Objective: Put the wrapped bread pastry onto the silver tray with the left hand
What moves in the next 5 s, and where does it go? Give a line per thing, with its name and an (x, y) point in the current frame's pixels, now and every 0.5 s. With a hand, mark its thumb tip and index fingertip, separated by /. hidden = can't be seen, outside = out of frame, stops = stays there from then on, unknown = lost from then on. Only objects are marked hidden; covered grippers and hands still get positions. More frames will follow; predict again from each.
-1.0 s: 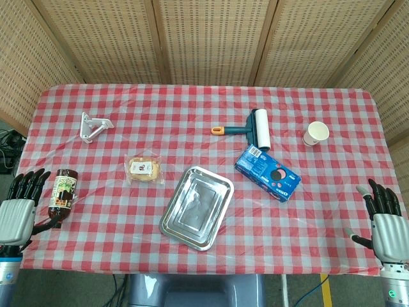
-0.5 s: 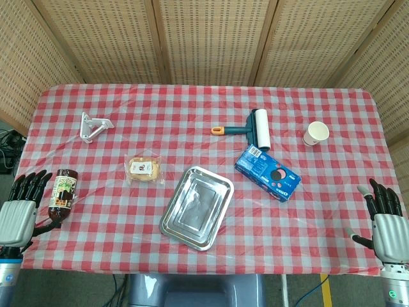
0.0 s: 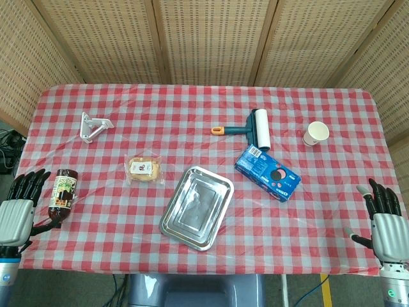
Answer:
wrapped bread pastry: (144, 169) (144, 169) (144, 169) (144, 169) (145, 169) (147, 168) (159, 165) (188, 180) (201, 204) (203, 208) (203, 208)
left robot hand: (60, 217)/(50, 171) (66, 213)/(58, 168) (86, 195)/(84, 150) (116, 181)/(121, 140) (134, 181)/(140, 145) (145, 179)/(150, 154) (157, 176)/(164, 153) (183, 192)/(196, 168) (197, 213)/(212, 191) (197, 216)/(213, 189) (179, 198)/(194, 161)

